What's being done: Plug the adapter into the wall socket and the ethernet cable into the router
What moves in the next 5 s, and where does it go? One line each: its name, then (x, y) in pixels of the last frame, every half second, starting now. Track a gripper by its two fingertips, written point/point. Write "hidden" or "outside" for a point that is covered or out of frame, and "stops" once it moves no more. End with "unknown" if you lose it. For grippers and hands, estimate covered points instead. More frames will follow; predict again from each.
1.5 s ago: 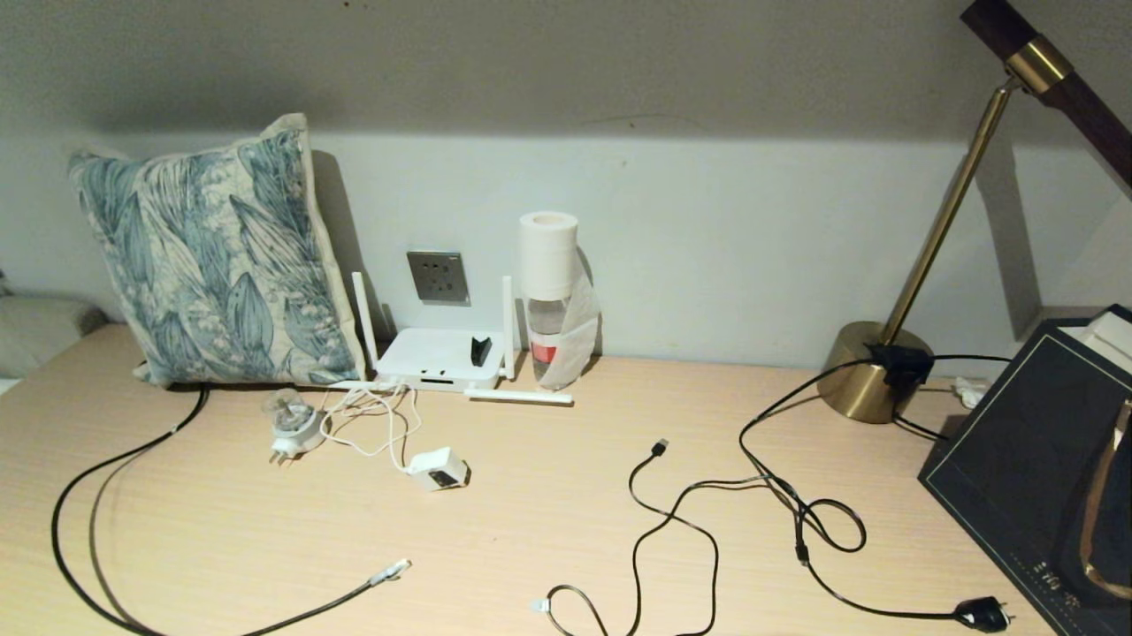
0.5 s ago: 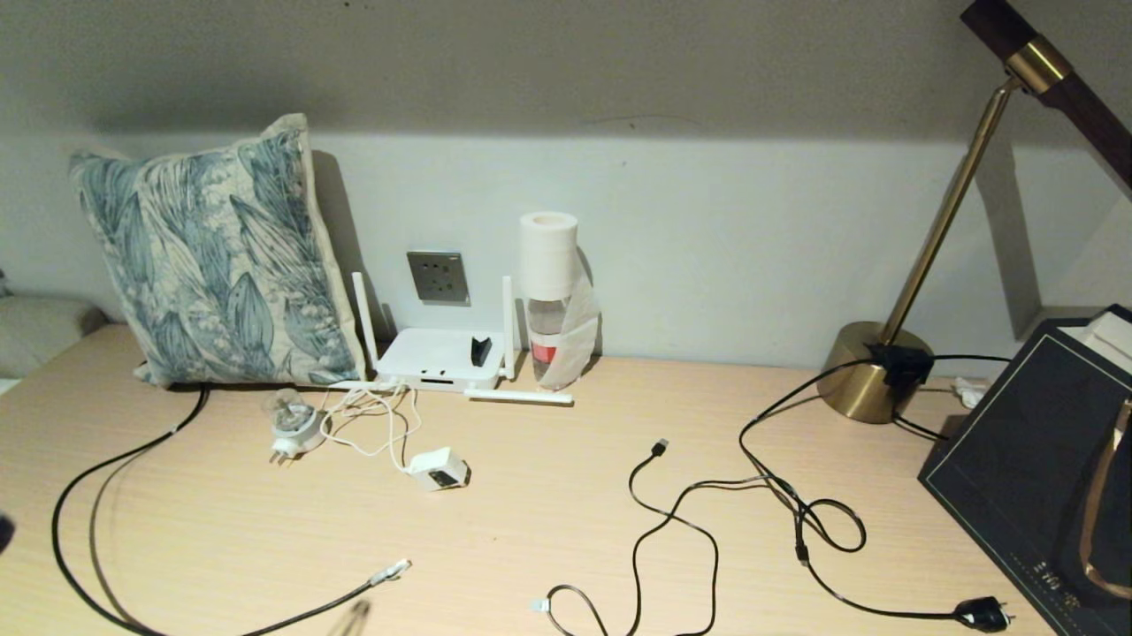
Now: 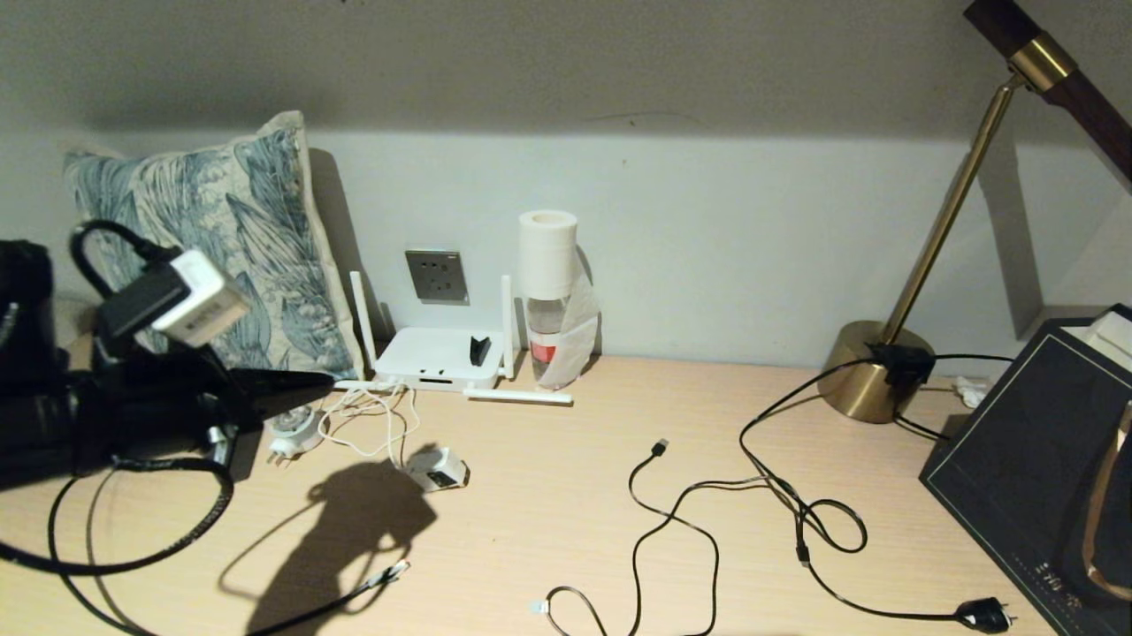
robot's left gripper: (325, 390)/(326, 392) (363, 461)/(363, 464) (359, 465)/(357, 491) (408, 437)/(400, 508) (445, 441)/(432, 519) (456, 444)/(442, 521) (455, 439)/(440, 514) (454, 439)/(440, 513) (454, 436)/(441, 511) (451, 456)/(445, 489) (445, 462)/(441, 481)

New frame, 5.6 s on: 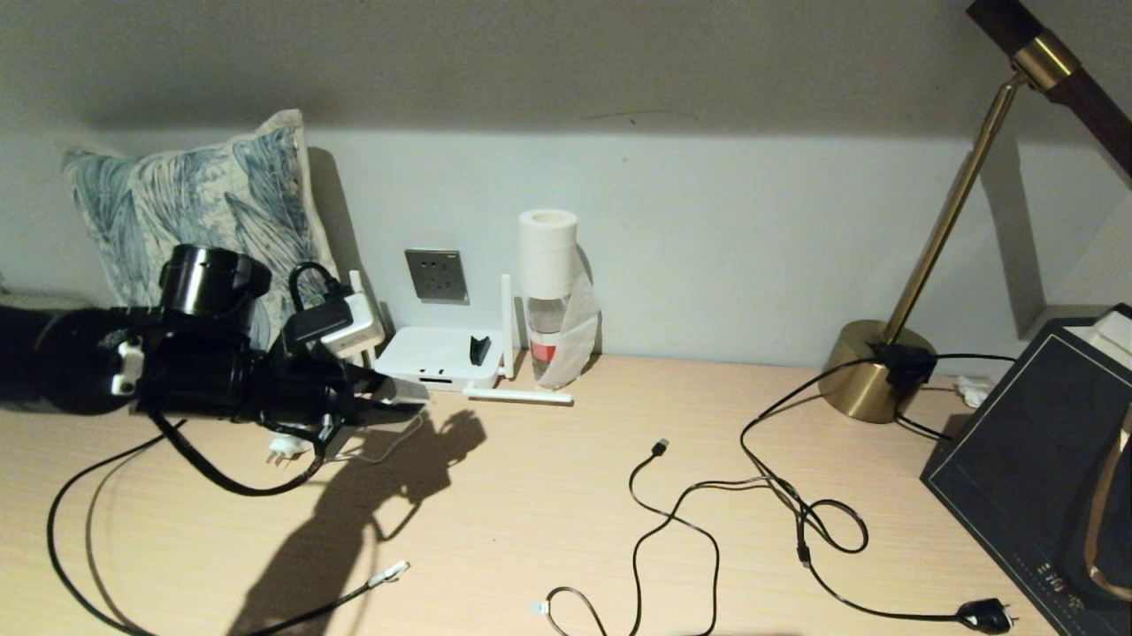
white power adapter: (398, 397) (392, 343) (392, 327) (394, 320) (401, 315) (404, 311) (406, 306) (409, 303) (412, 301) stops
robot's left gripper: (401, 398)/(407, 417) (374, 337)/(391, 341) (395, 326)/(413, 325) (397, 316)/(414, 317) (399, 310)/(415, 311) (406, 308)/(422, 309) (408, 303)/(424, 305) (411, 300)/(427, 302) (414, 297)/(429, 299) stops

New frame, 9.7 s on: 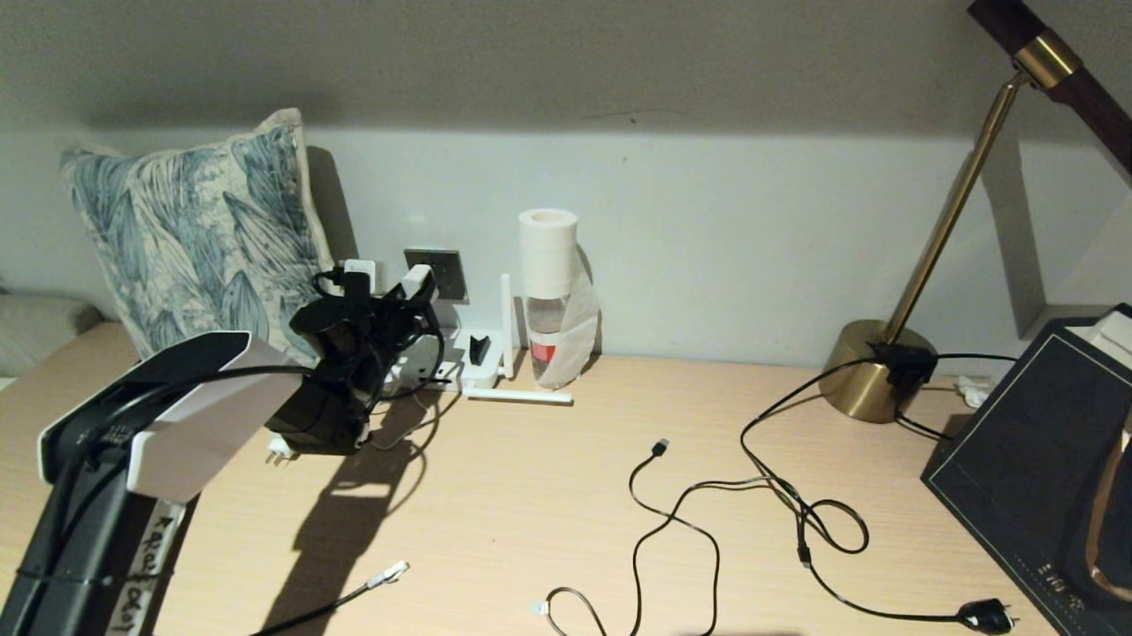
robot's left gripper: (419, 281)/(435, 283) (417, 279)/(433, 281) (418, 279)/(433, 281) (419, 279)/(435, 280) (421, 279)/(436, 281) (421, 279)/(436, 280) (423, 276)/(438, 277) (428, 273)/(444, 275) (434, 269)/(450, 270) stops

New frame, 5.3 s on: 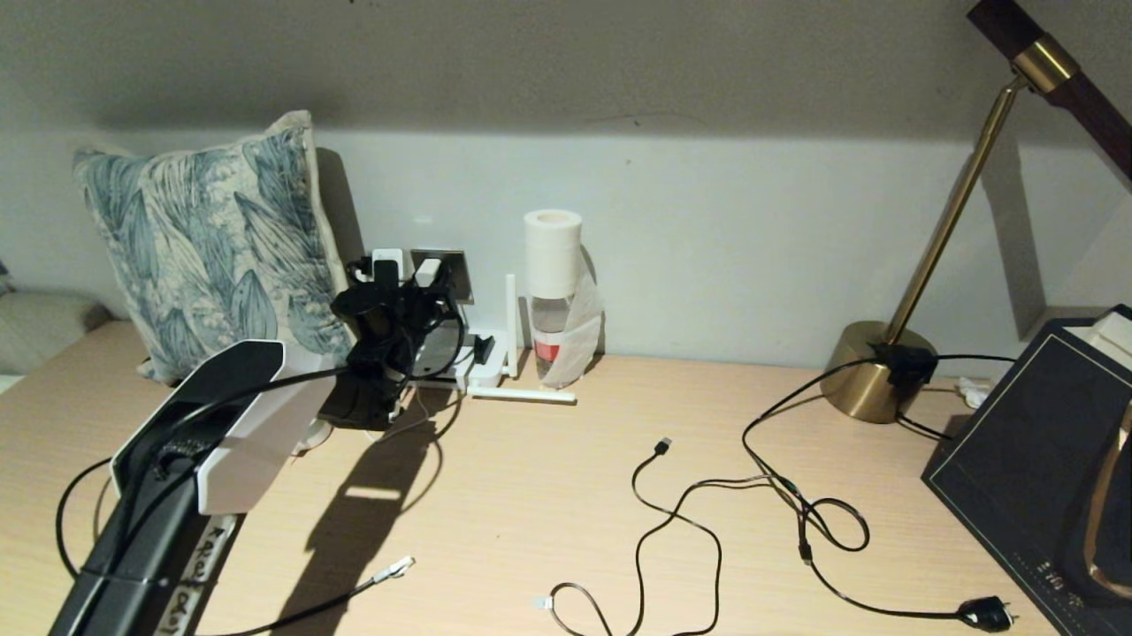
robot's left gripper: (439, 266)/(455, 267) (436, 267)/(453, 268) (439, 266)/(456, 267) (436, 265)/(452, 267) (436, 265)/(452, 267) (437, 266)/(453, 268) (437, 266)/(453, 268) (427, 257)/(463, 261) (418, 264)/(466, 270) (391, 290)/(451, 298) (357, 401)/(421, 437)

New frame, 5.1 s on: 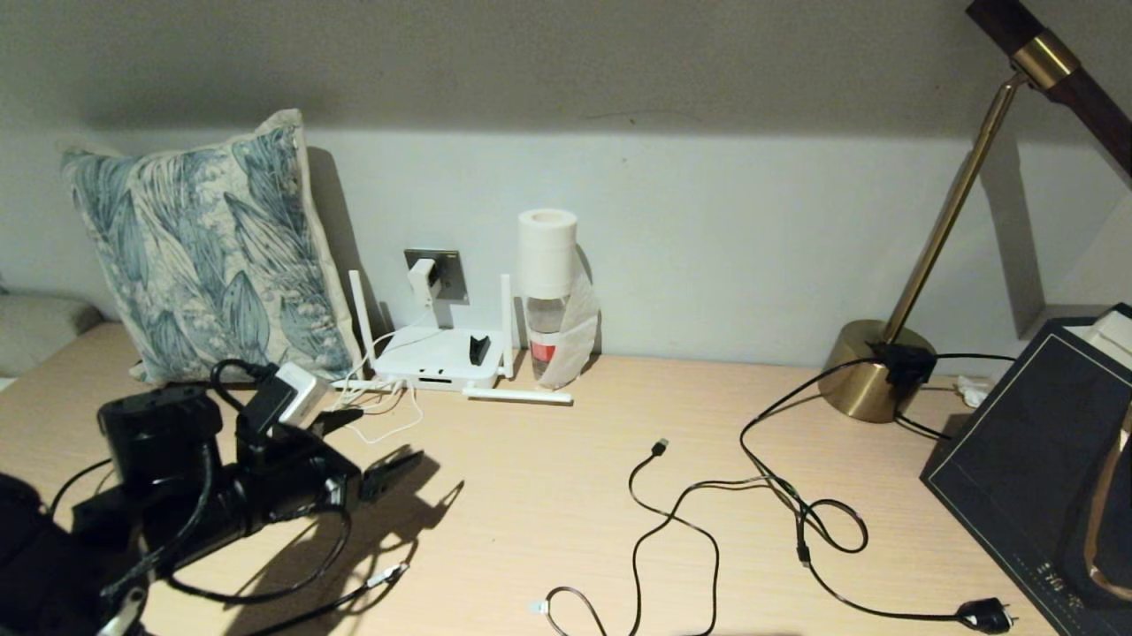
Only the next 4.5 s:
robot's left gripper: (356, 421)/(416, 466) (365, 524)/(387, 619) (362, 529)/(366, 631) (360, 532)/(361, 631) (364, 537)/(366, 634) (365, 542)/outside (358, 547)/outside (360, 555)/(362, 633) (361, 594)/(361, 597) (378, 563)/(378, 568)

